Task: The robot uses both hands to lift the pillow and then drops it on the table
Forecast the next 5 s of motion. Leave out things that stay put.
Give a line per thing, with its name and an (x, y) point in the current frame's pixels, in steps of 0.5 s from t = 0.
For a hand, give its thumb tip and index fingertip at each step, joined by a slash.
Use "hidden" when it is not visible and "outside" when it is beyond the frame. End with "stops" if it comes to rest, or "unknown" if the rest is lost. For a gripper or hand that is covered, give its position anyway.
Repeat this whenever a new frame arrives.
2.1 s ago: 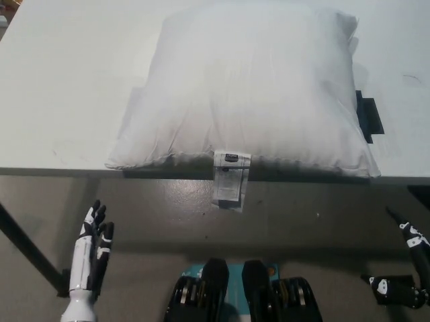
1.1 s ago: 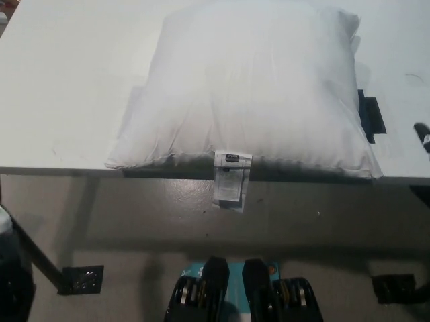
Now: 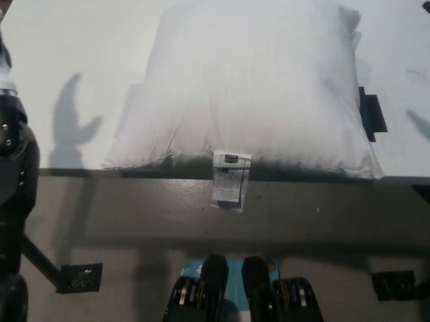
white pillow: (250, 90) (250, 90) (250, 90) (250, 89) (252, 88) (251, 92) (245, 92) (245, 76) (255, 31) (269, 2) (279, 0)
left robot hand: (0, 3)/(0, 0) (47, 3)/(42, 1) (124, 18)/(118, 8) (144, 42)/(140, 34) (151, 60)/(154, 58) (160, 69)/(168, 75) (157, 72)/(164, 72) (156, 60)/(163, 52) (139, 19)/(149, 9) (119, 0)/(132, 0) (104, 0)/(122, 0)
right robot hand: (424, 5)/(429, 0) (394, 13)/(424, 4) (353, 78)/(392, 27) (347, 80)/(376, 55) (341, 89)/(356, 62) (331, 112)/(337, 82) (314, 106)/(320, 87) (314, 89)/(322, 67) (332, 37)/(348, 18) (349, 8)/(370, 0) outside

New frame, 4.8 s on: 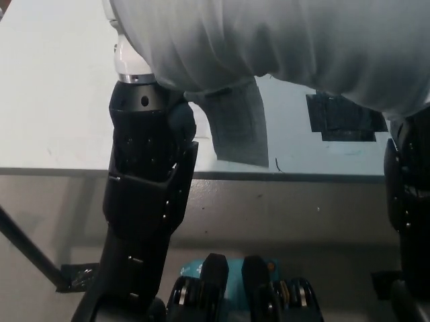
white pillow: (279, 0) (279, 0) (274, 0) (255, 32) (241, 76) (234, 85) (235, 89) (237, 93) (237, 95) stops
left robot hand: (103, 0)/(121, 0) (105, 0)/(123, 0) (116, 0)/(125, 0) (147, 10)/(136, 17) (156, 35)/(148, 29) (159, 48)/(148, 36) (153, 47)/(141, 29) (114, 51)/(103, 16) (71, 119)/(67, 69) (53, 222)/(55, 184) (75, 239)/(83, 212)
right robot hand: outside outside (383, 0)/(410, 0) (341, 19)/(358, 0) (316, 68)/(330, 42) (312, 78)/(324, 47) (323, 79)/(347, 28) (360, 89)/(400, 19) (380, 144)/(425, 61) (357, 259)/(388, 183) (349, 284)/(373, 211)

